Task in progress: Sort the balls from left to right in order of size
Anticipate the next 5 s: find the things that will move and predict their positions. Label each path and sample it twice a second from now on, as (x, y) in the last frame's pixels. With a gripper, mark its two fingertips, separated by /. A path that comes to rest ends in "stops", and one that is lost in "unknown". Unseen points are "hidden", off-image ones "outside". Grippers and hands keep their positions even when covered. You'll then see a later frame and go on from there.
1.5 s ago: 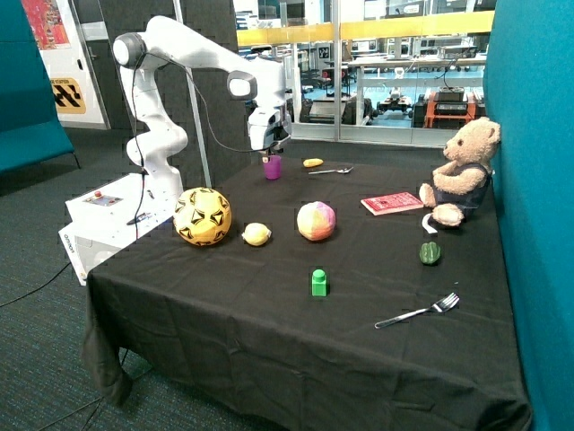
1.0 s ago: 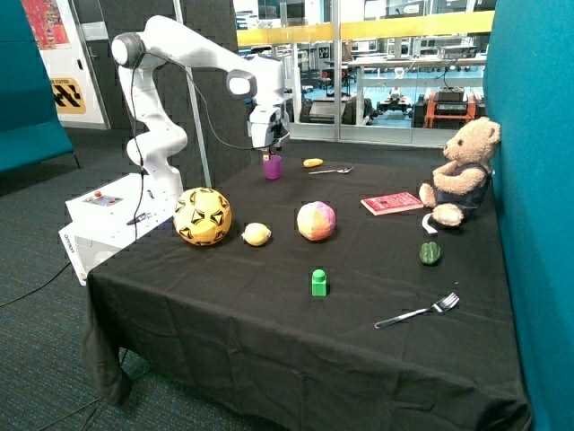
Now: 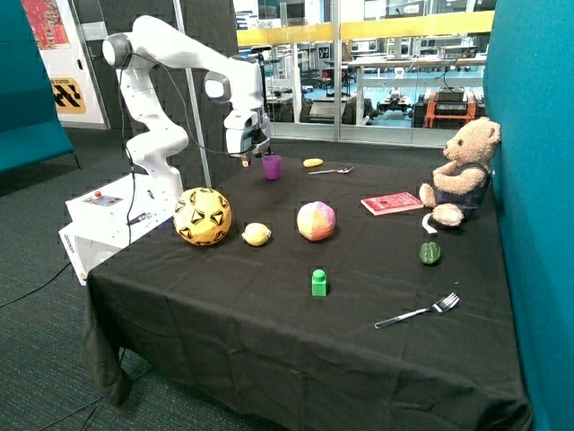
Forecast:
white robot gripper: (245, 166)/(259, 157) (230, 166)/(248, 157) (214, 166)/(237, 156) (200, 173)/(225, 162) (190, 180)/(216, 169) (187, 189)/(212, 178) (187, 196)/(211, 184) (188, 198)/(210, 188) (190, 200)/(208, 191) (194, 202)/(205, 196) (197, 203)/(203, 199)

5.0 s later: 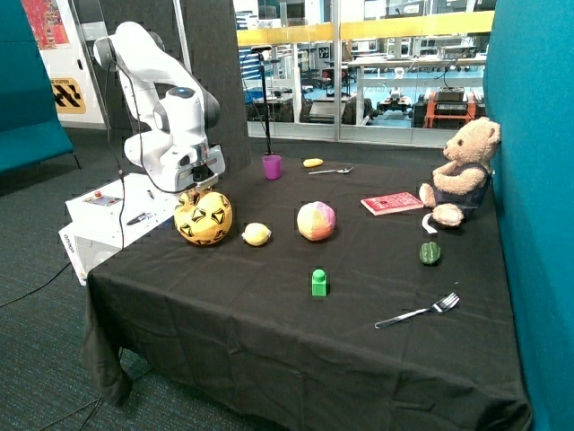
yellow soccer ball with black triangles: (203, 217) (206, 212) (209, 206) (217, 197) (234, 186) (252, 175) (267, 167) (277, 164) (286, 166) (289, 170) (291, 175)
white robot gripper: (197, 203)/(203, 199) (200, 196)/(205, 192) (204, 189)/(208, 186) (210, 181)/(215, 177) (230, 169)/(234, 166) (249, 160)/(252, 156) (264, 153)/(267, 149) (276, 150)/(279, 146) (285, 152)/(288, 148) (288, 156)/(291, 153) (290, 161)/(292, 157)

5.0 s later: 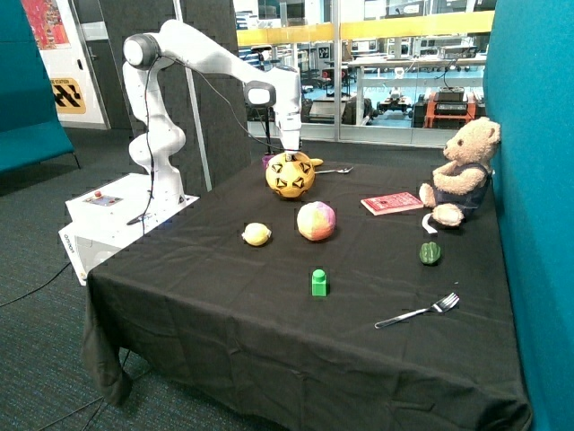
white robot gripper: (290, 161)/(292, 157) (290, 162)/(293, 158) (291, 163)/(294, 158) (291, 164)/(294, 158) (291, 165)/(294, 155) (292, 159)/(296, 149) (298, 159)/(302, 149) (303, 160)/(307, 150) (307, 166)/(312, 156) (310, 174)/(316, 163) (310, 184)/(317, 173)

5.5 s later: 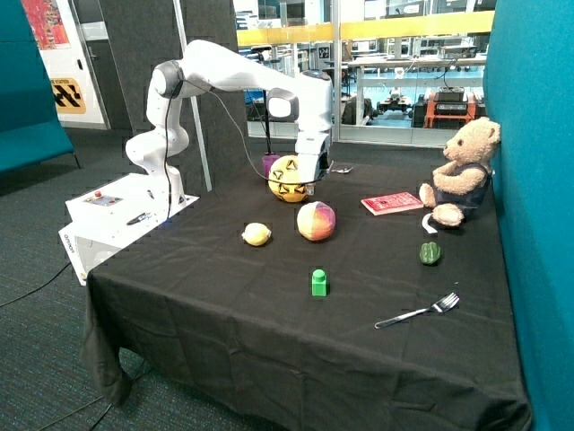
pink and yellow multicoloured ball: (316, 221) (316, 221) (316, 221) (316, 221) (316, 222) (316, 222) (317, 223) (317, 223) (315, 211) (310, 203) (298, 195)
white robot gripper: (310, 194)/(317, 182) (311, 201)/(318, 189) (311, 207)/(319, 195) (311, 213)/(319, 201) (312, 216)/(319, 205) (313, 219)/(319, 209) (314, 220)/(318, 213) (314, 219)/(317, 215) (313, 207)/(317, 203) (308, 198)/(311, 193) (295, 189)/(299, 184)

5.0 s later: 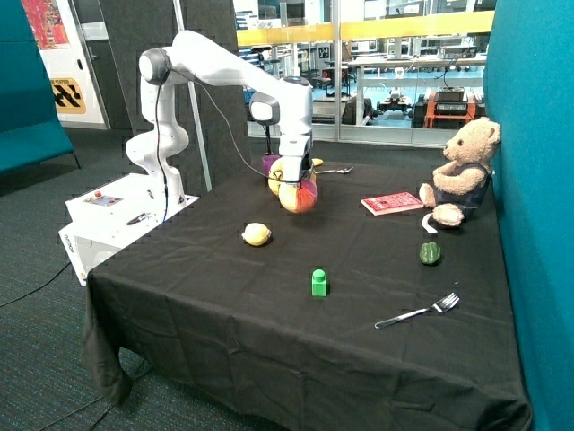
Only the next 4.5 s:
pink and yellow multicoloured ball: (298, 195) (288, 191) (281, 196) (276, 200) (272, 202) (270, 204) stops
white robot gripper: (295, 189)/(299, 184) (284, 185)/(288, 181) (278, 189)/(281, 185) (272, 194)/(275, 189) (268, 196)/(271, 192) (266, 199)/(270, 194) (264, 199)/(268, 194) (260, 195)/(266, 188) (257, 191)/(265, 182) (254, 188)/(264, 177)

